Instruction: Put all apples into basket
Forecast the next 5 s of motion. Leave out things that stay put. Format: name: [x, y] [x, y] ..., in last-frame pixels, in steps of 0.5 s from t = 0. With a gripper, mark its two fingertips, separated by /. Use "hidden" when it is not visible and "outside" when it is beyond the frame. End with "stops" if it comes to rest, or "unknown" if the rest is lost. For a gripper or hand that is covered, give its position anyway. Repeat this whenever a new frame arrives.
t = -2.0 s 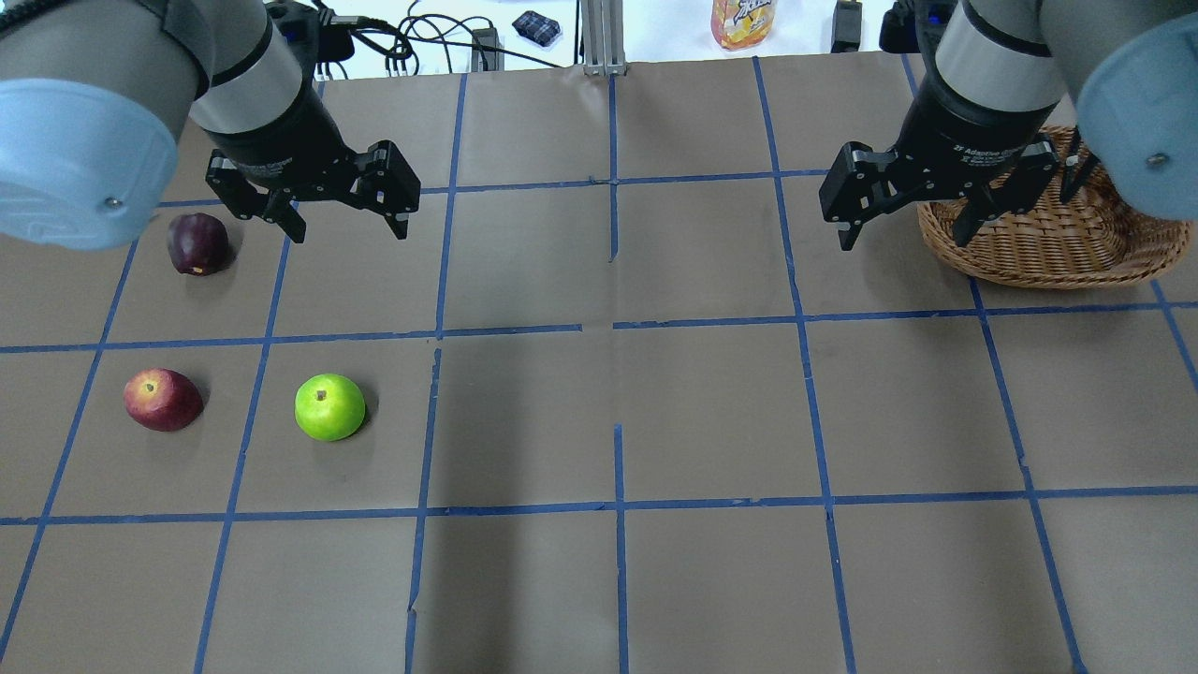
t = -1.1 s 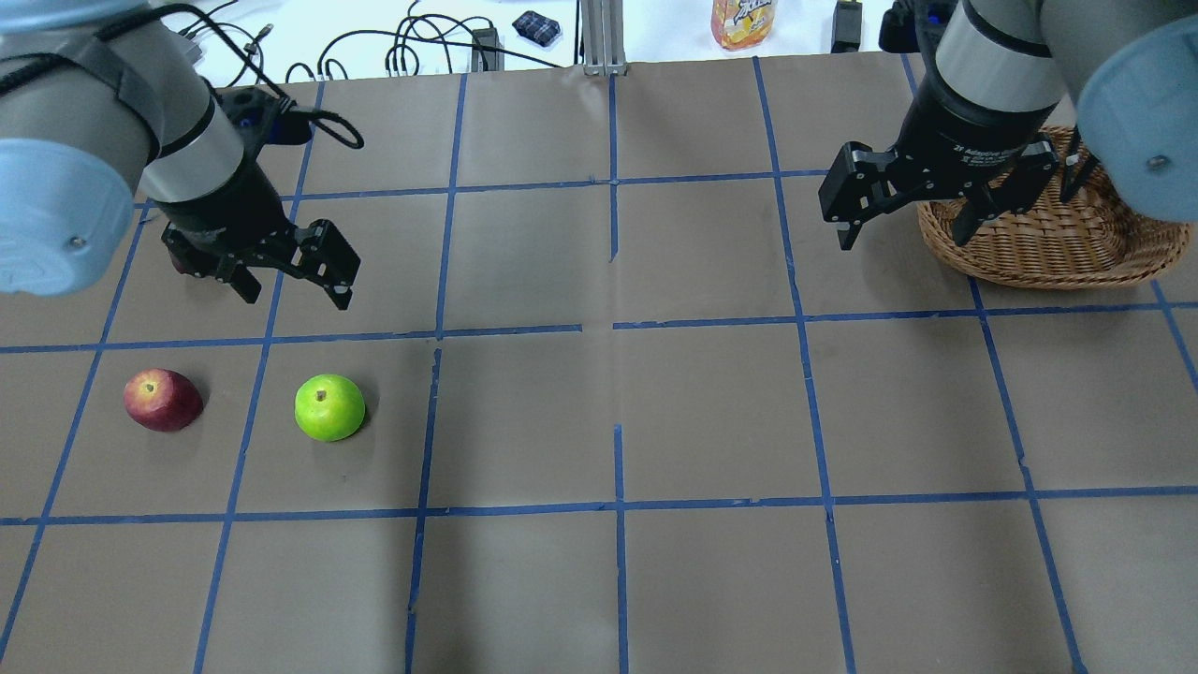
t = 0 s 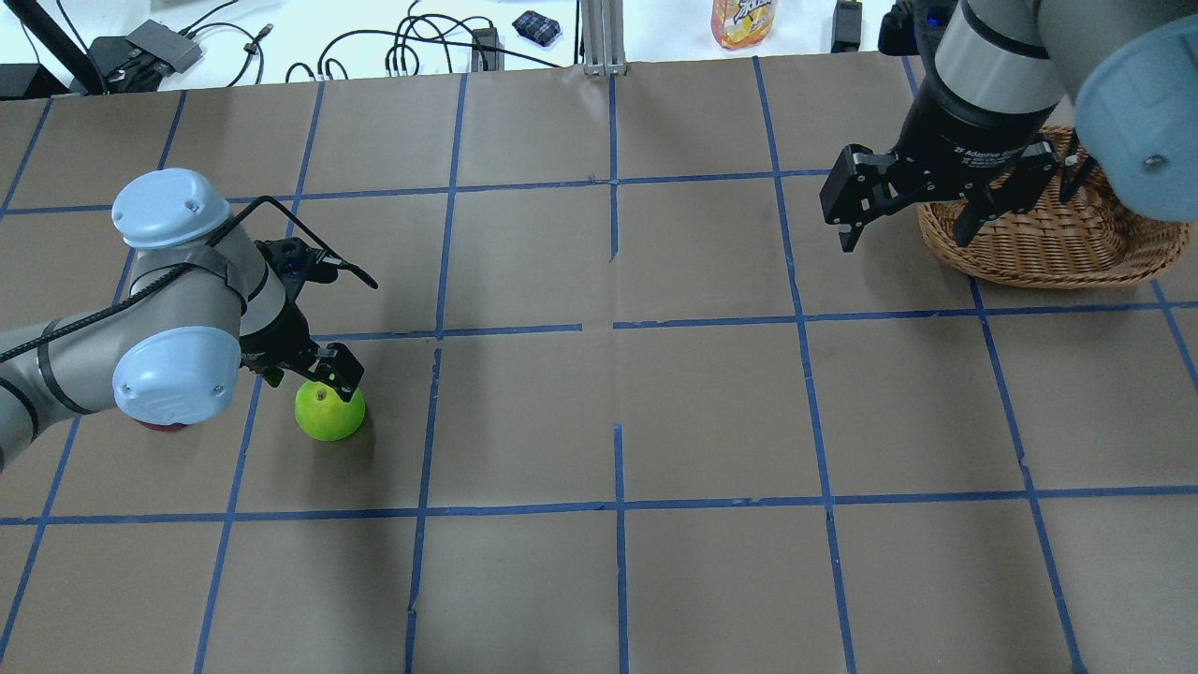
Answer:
green apple: [329, 406] [329, 405] [333, 394] [384, 333] [488, 328] [593, 323] [608, 322] stops
robot's left gripper: [284, 387]/[349, 400] [296, 405]/[358, 417] [305, 383]/[362, 387] [395, 327]/[453, 314] [547, 318]/[602, 296] [576, 330]/[638, 307] [477, 297]/[546, 280] [263, 294]/[341, 295] [126, 333]/[198, 344] [110, 392]/[175, 408] [132, 406]/[193, 421]
robot's right gripper: [849, 244]/[953, 239] [848, 249]/[952, 244] [849, 253]/[952, 247] [846, 267]/[948, 262] [842, 263]/[943, 259] [836, 242]/[935, 238] [815, 244]/[907, 242] [722, 246]/[804, 248] [627, 269]/[700, 276] [590, 290]/[658, 300] [582, 304]/[647, 313]

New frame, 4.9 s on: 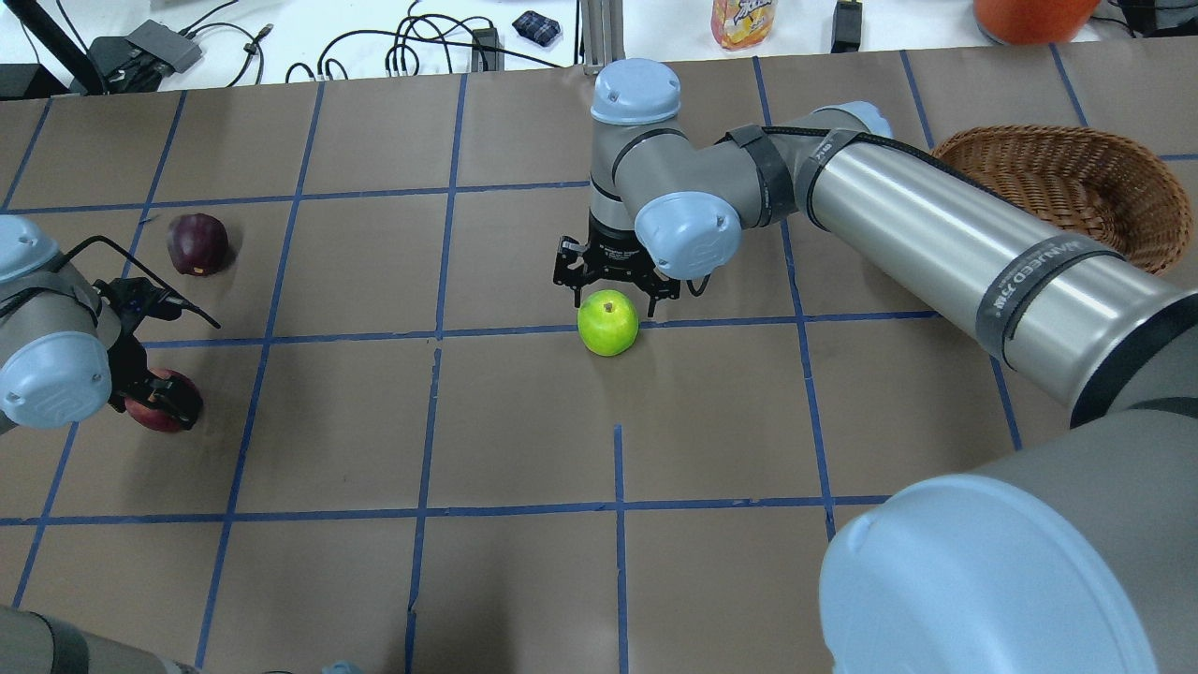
green apple: [608, 322] [607, 322] [606, 310] [726, 216] [917, 170] [1049, 171] [1099, 189] [1111, 205] [1112, 211] [1112, 213] hidden
red apple: [163, 399] [161, 399] [177, 360] [288, 310] [463, 283] [576, 307] [608, 326] stops
robot's left gripper: [128, 407]/[190, 422] [135, 398]/[194, 413] [153, 369]/[205, 376] [254, 314]/[311, 311] [437, 293]/[493, 279] [552, 317]/[604, 303] [579, 334]/[641, 321] [522, 265]/[588, 248] [320, 215]/[389, 205] [175, 204]/[239, 214] [149, 227]/[206, 242]
robot's right gripper: [584, 302]/[651, 311] [576, 312]/[640, 322] [582, 308]/[638, 316] [676, 207]/[736, 223] [900, 148]/[966, 159] [1018, 164]/[1084, 162] [1074, 186]/[1138, 179] [1084, 202]/[1147, 195] [1087, 201]/[1161, 194] [1028, 176]/[1108, 172] [854, 168]/[932, 170]

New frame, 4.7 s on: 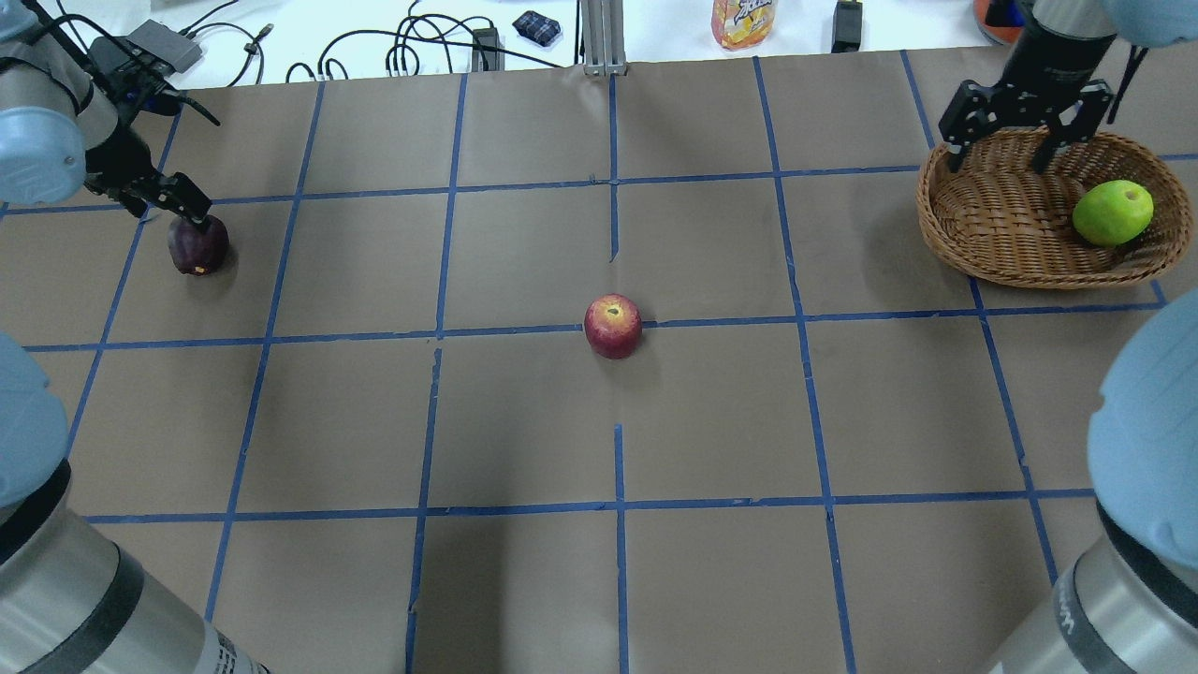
red apple: [612, 326] [612, 326] [612, 326] [612, 326] [622, 314] [644, 289] [665, 264] [774, 197] [911, 166] [1027, 172] [1048, 195]
dark purple apple: [198, 243] [197, 243] [195, 242] [198, 243] [248, 254] [342, 272] [437, 290] [542, 300] [592, 308] [613, 311] [612, 313]
robot's left gripper: [145, 214]/[205, 228] [161, 233]/[216, 247] [172, 231]/[225, 244] [169, 231]/[217, 240] [224, 249]/[278, 249] [327, 265]/[384, 266] [404, 287]/[462, 285] [519, 294]/[575, 286] [574, 315]/[629, 309] [556, 302]/[623, 294] [465, 265]/[540, 260]
robot's right gripper: [953, 166]/[1031, 166] [759, 189]/[836, 192] [641, 248]/[713, 251] [589, 287]/[656, 292] [591, 316]/[656, 321] [587, 321]/[642, 326] [618, 276]/[672, 285] [752, 183]/[811, 198] [924, 151]/[987, 155] [1003, 165]/[1062, 161] [1020, 193]/[1077, 188]

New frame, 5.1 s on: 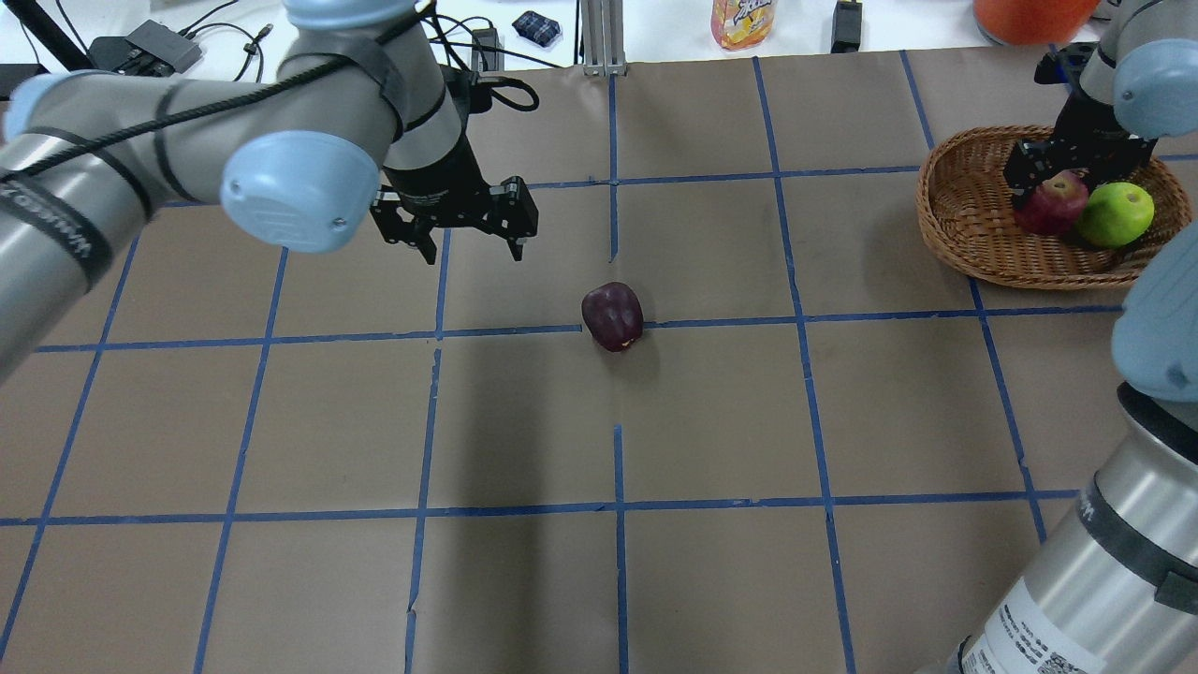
dark purple apple: [612, 316] [614, 316] [614, 316] [614, 316] [614, 316] [614, 316] [614, 316] [616, 313] [622, 301] [651, 272] [725, 211]
robot's left gripper: [433, 257]/[512, 253] [322, 266]/[411, 266] [267, 260]/[362, 260] [261, 245]/[356, 246] stops
robot's right gripper: [1024, 201]/[1082, 196] [1040, 220]/[1112, 213] [988, 193]/[1064, 187] [761, 205]/[837, 207] [600, 270]/[673, 262] [551, 304]/[619, 291] [575, 306]/[640, 289] [588, 323]/[651, 306] [595, 319]/[647, 303] [631, 265]/[685, 255] [772, 172]/[831, 170]

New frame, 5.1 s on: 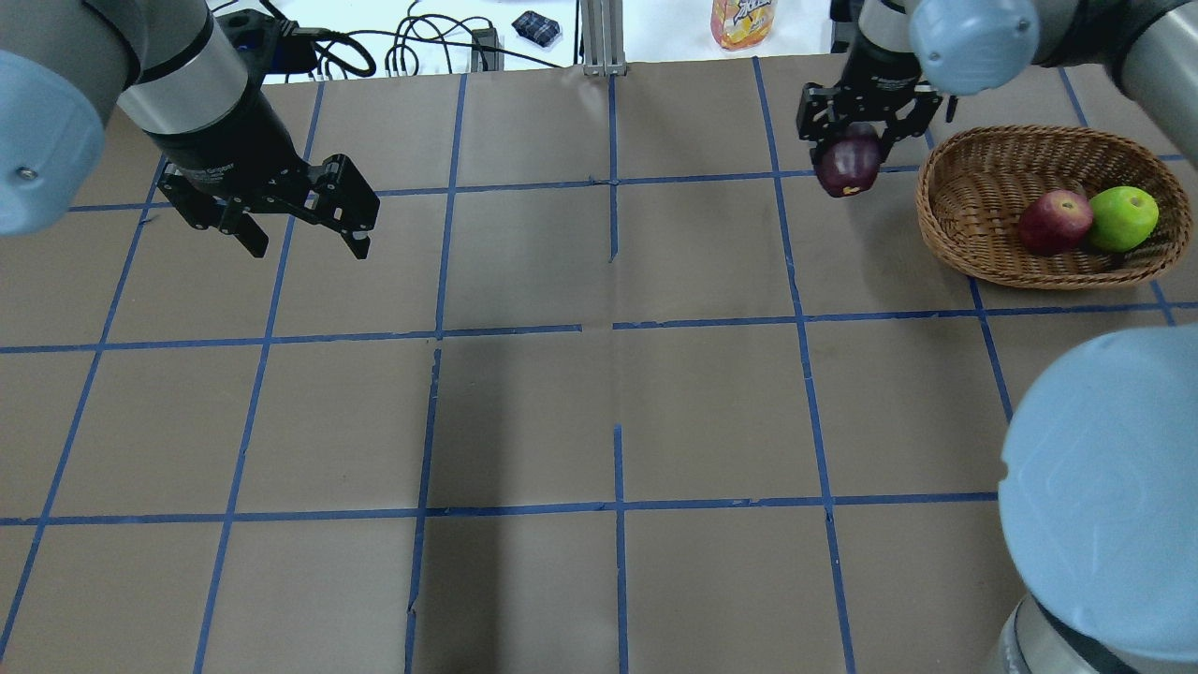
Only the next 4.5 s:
dark purple apple: [846, 161] [979, 163] [1012, 187] [990, 212] [979, 223] [981, 223] [981, 223] hidden hidden hidden
robot's right gripper: [821, 158]/[880, 156] [973, 165]/[1034, 157] [980, 197]/[1037, 190] [971, 198]/[1037, 190] [985, 178]/[1059, 169] [934, 160]/[1020, 160] [885, 213]/[983, 212] [837, 268]/[939, 268] [837, 271]/[940, 268] [849, 268]/[953, 266]

